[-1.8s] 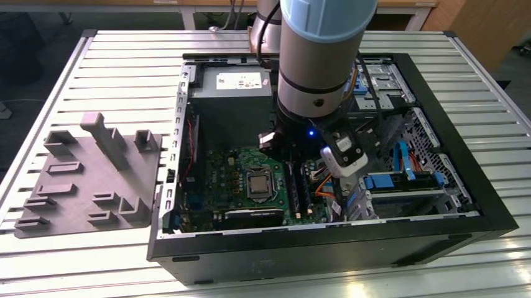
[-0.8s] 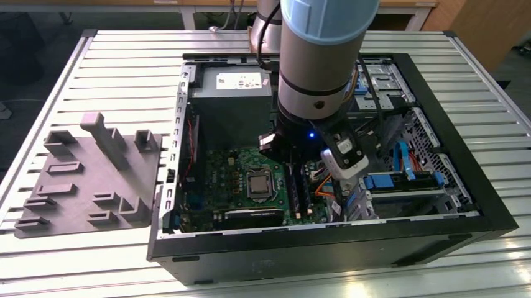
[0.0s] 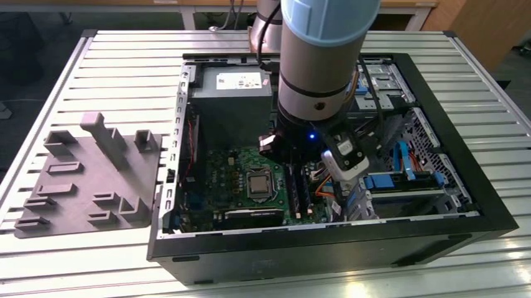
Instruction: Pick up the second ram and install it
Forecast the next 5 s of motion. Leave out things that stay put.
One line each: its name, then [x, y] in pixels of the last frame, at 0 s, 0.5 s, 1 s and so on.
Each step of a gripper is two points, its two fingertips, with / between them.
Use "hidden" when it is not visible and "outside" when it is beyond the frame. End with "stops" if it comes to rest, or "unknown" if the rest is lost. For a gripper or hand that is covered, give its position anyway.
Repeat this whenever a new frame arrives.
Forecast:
gripper: [297, 172]/[297, 172] [297, 173]/[297, 173] [297, 173]/[297, 173] [297, 174]/[297, 174] [297, 174]/[297, 174] [298, 176]/[297, 176] [298, 178]/[297, 178] [298, 179]/[298, 179] [298, 180]/[298, 180] stops

